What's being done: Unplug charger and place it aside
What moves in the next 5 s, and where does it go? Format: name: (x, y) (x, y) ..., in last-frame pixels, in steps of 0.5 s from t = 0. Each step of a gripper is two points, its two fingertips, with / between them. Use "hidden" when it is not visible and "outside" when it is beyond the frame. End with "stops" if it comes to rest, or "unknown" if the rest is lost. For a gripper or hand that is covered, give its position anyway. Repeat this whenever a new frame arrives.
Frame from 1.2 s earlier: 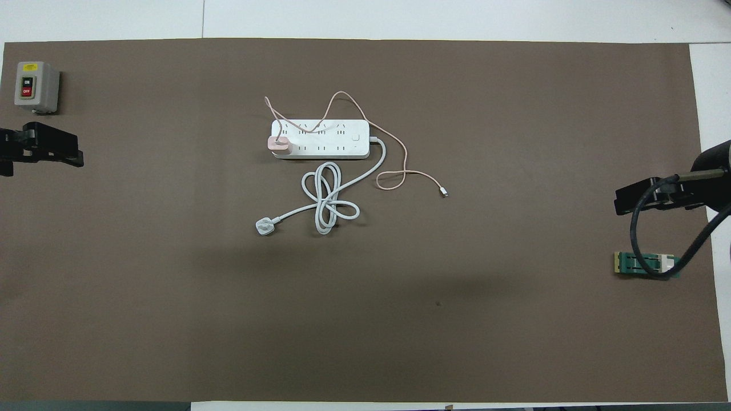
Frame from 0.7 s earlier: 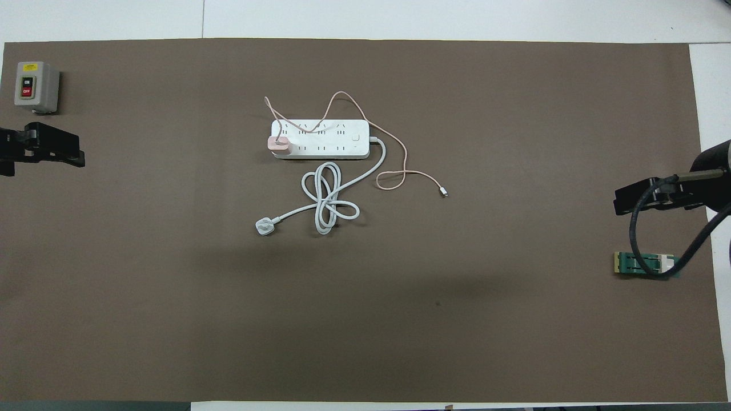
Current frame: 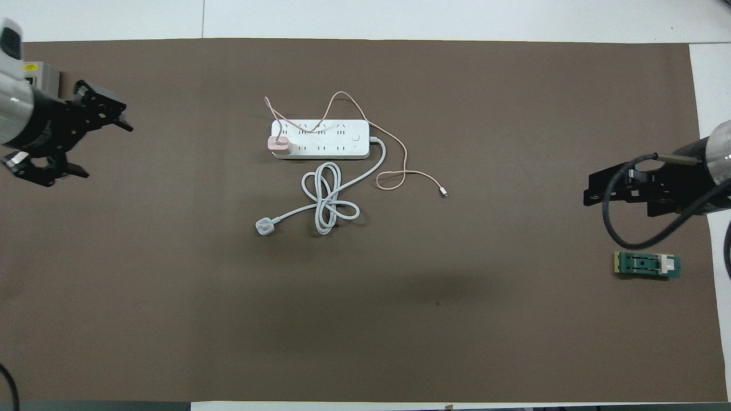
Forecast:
pink charger with cable: (279, 144) (279, 144) (279, 144) (279, 144) (279, 144) (279, 144) (269, 140) (258, 135) (168, 133) (102, 146) (105, 162)
robot's left gripper: (119, 128)/(76, 170) (199, 99)/(186, 145) (254, 107)/(251, 149) (274, 122)/(270, 162) (276, 137)/(274, 153) (276, 139)/(275, 151) (273, 136)/(271, 149) (234, 128)/(232, 141) (142, 128)/(137, 142) (79, 148)/(70, 160) (99, 143)/(75, 174)
robot's right gripper: (650, 208)/(591, 199) (516, 216)/(478, 176) (411, 194)/(403, 148) (366, 179)/(364, 139) (362, 159)/(356, 121) (346, 161)/(340, 124) (352, 155)/(345, 118) (352, 156)/(344, 120) (352, 156)/(344, 120) (385, 144)/(373, 104) (451, 150)/(426, 108)

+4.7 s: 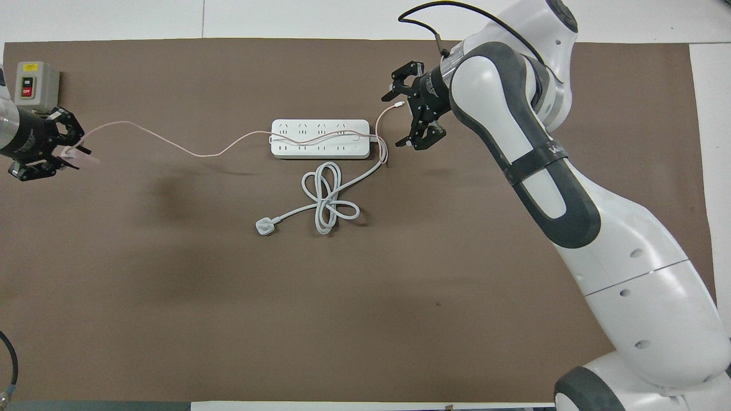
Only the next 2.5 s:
pink charger with cable: (78, 156) (124, 166) (152, 172) stops
robot's left gripper: (88, 152)/(78, 166) (95, 133)/(64, 171) (53, 141)/outside (46, 173)/outside (68, 174)/(4, 177) (63, 173)/outside
robot's right gripper: (410, 144)/(395, 103) (491, 154)/(456, 115) (619, 162)/(560, 147) (696, 166)/(626, 167) (724, 206)/(652, 210) (704, 202)/(637, 204)

